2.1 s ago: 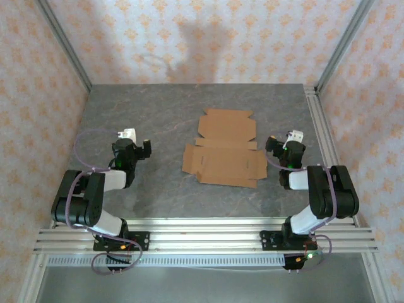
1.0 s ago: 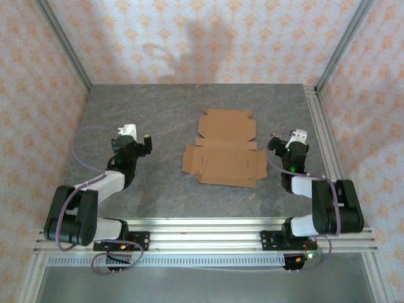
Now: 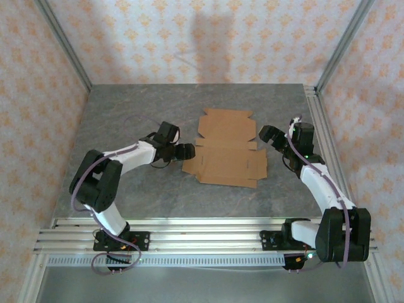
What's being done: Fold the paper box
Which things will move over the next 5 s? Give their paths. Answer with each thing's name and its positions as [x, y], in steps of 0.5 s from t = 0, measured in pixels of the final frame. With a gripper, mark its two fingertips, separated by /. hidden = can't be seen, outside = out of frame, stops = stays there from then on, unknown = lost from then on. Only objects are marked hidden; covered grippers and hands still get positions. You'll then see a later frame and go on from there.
brown cardboard box: [225, 150] [220, 149] [216, 147] [214, 145] [213, 144] [211, 143] [211, 149] [211, 150] [210, 149] [203, 157] [199, 158]
robot's left gripper: [177, 155]/[192, 153] [189, 154]/[189, 154] [180, 149]/[180, 149] [178, 143]/[181, 143] [166, 150]/[181, 146] [159, 152]/[178, 145] [158, 150]/[178, 145] [182, 135]/[194, 134] [196, 142]/[201, 141] [188, 151]/[191, 149] [184, 151]/[187, 148]
robot's right gripper: [263, 131]/[280, 140] [263, 132]/[279, 142] [262, 136]/[279, 145] [255, 148]/[271, 156] [251, 154]/[260, 160] [249, 149]/[249, 149] [239, 136]/[243, 134] [245, 136]/[259, 138] [248, 157]/[258, 168] [240, 155]/[247, 166] [236, 162]/[243, 173]

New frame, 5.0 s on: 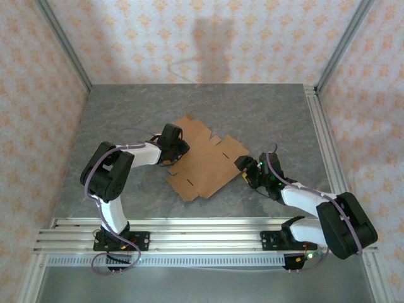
robot's left gripper: [184, 151]/[187, 148] [184, 151]/[187, 148] [181, 153]/[186, 147] [174, 144]/[190, 136] [188, 152]/[199, 148] [187, 158]/[196, 154] stops
robot's right gripper: [236, 162]/[243, 173] [236, 163]/[242, 173] [234, 171]/[234, 171] [240, 156]/[240, 156] [233, 146]/[243, 147] [241, 157]/[252, 161] [239, 160]/[248, 164] [236, 173]/[243, 176] [241, 177]/[241, 177] [236, 164]/[243, 167] [236, 160]/[241, 162]

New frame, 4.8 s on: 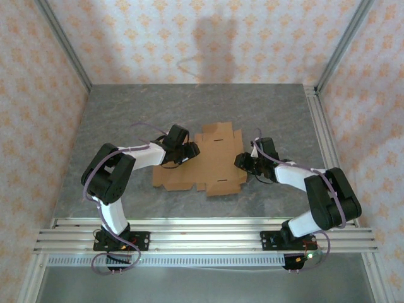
robot's left gripper: [188, 157]/[196, 152] [187, 157]/[195, 152] [187, 157]/[195, 152] [179, 152]/[192, 145] [177, 149]/[192, 142] [173, 147]/[188, 139] [171, 145]/[186, 136] [178, 124]/[194, 116] [187, 114]/[204, 106] [200, 109]/[215, 104] [206, 113]/[220, 107]
robot's right gripper: [236, 162]/[241, 164] [239, 160]/[239, 160] [239, 159]/[239, 159] [244, 154]/[244, 154] [245, 146]/[245, 146] [242, 141]/[242, 141] [241, 138]/[241, 138] [236, 137]/[236, 137] [233, 139]/[233, 139] [231, 139]/[231, 139] [229, 140]/[229, 140]

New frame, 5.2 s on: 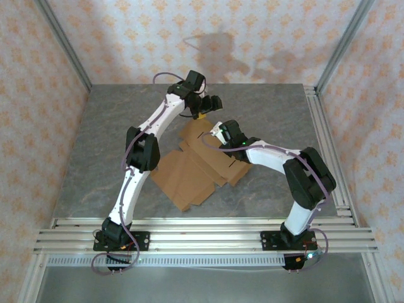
robot's left gripper: [206, 115]/[220, 109] [208, 122]/[220, 117] [214, 124]/[218, 122] [213, 125]/[220, 122] [207, 126]/[219, 121] [181, 127]/[200, 122] [176, 131]/[193, 127] [180, 136]/[196, 132] [181, 139]/[197, 135] [185, 141]/[200, 138] [191, 141]/[207, 138]

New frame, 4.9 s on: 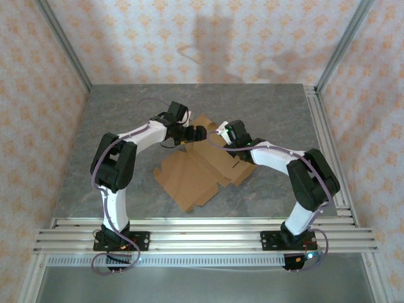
brown cardboard box: [205, 162] [203, 161] [203, 161] [203, 161] [204, 160] [206, 157] [202, 160] [198, 164] [196, 167] [196, 166] [199, 163]
robot's left gripper: [189, 140]/[205, 137] [192, 146]/[208, 142] [192, 149]/[208, 145] [190, 144]/[207, 140] [182, 136]/[200, 132] [176, 136]/[194, 130] stops
robot's right gripper: [234, 140]/[234, 140] [234, 140]/[234, 140] [234, 140]/[234, 140] [234, 140]/[234, 140] [235, 139]/[235, 139] [236, 135]/[236, 135] [227, 143]/[228, 142] [228, 146]/[235, 141] [228, 149]/[234, 145] [230, 150]/[232, 149] [234, 148]/[234, 148]

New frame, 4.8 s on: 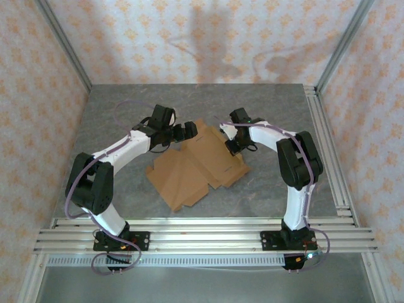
brown cardboard box: [196, 165] [204, 160] [208, 155] [215, 147] [213, 148] [214, 151] [214, 152] [214, 154] stops
robot's left gripper: [176, 137]/[194, 131] [173, 135]/[192, 128] [170, 134]/[189, 128] [165, 133]/[183, 125] [161, 132]/[178, 123] [161, 116]/[173, 107] [179, 113]/[189, 107] [185, 130]/[195, 125] [182, 131]/[192, 126] [180, 134]/[191, 129] [181, 136]/[193, 132]
robot's right gripper: [231, 150]/[231, 150] [236, 141]/[236, 141] [240, 131]/[240, 131] [236, 123]/[236, 123] [231, 124]/[231, 124] [232, 128]/[232, 128] stops

